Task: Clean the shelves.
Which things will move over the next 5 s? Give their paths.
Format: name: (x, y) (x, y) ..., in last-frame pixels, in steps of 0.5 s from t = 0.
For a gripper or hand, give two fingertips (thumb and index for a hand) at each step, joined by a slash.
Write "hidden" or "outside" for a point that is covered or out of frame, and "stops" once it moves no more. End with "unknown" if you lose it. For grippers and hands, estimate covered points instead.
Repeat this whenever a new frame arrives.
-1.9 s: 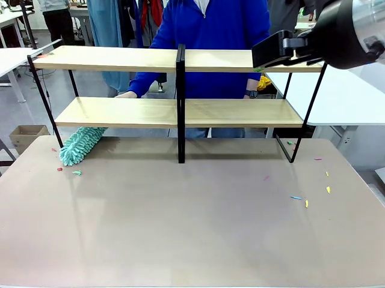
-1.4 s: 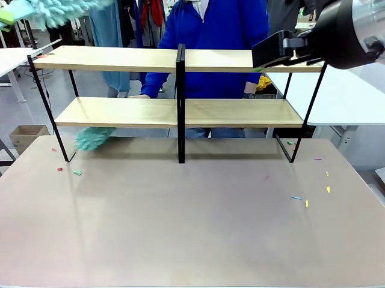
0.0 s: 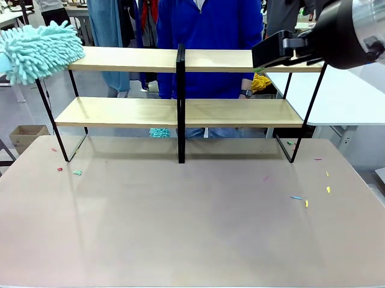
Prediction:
turquoise microfiber duster: (21, 59) (9, 38) (7, 22) hidden hidden hidden (27, 23) (25, 38) (23, 54) (20, 60) (13, 51)
turquoise microfiber duster: (162, 121) (157, 125) (156, 124) (162, 121) (170, 119) (177, 119) (180, 119) (181, 119) stops
hand on the left: outside (160, 131)/(153, 134) outside outside (174, 106)/(171, 111) (177, 106)/(174, 111) (178, 107)/(175, 111) outside outside outside outside
hand on the right: (237, 119)/(239, 127) (237, 130)/(241, 135) (238, 130)/(241, 135) (236, 120)/(237, 127) (238, 114)/(240, 123) (242, 113)/(244, 122) (244, 114)/(246, 123) stops

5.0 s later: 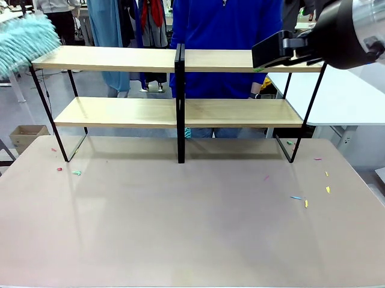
turquoise microfiber duster: (13, 51) (13, 44) (12, 36) hidden hidden hidden hidden hidden (33, 65) (45, 124) (53, 143)
robot's right gripper: (305, 61)/(257, 63) (305, 61)/(257, 63) (305, 61)/(257, 63) (306, 61)/(257, 63) (306, 61)/(257, 63) (306, 61)/(257, 63) (305, 61)/(257, 63) (306, 56)/(257, 58) (298, 133)/(263, 117) (345, 154)/(323, 115) (328, 158)/(306, 121)

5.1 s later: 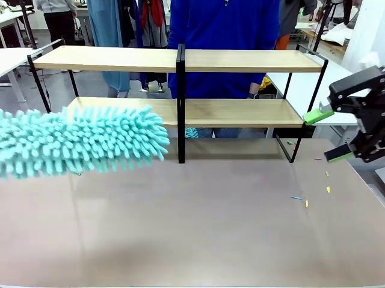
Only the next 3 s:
turquoise microfiber duster: (54, 144) (78, 166) (88, 183) (90, 196) (92, 209) (93, 215) (93, 215)
robot's left gripper: outside (9, 179)/(11, 181) (17, 196)/(18, 197) (8, 188)/(16, 191) outside outside/(9, 127) outside/(7, 129)
robot's right gripper: (324, 159)/(305, 122) (304, 177)/(292, 146) (307, 172)/(295, 140) (308, 173)/(296, 140) (311, 150)/(308, 111) (320, 134)/(323, 90) (315, 139)/(317, 96)

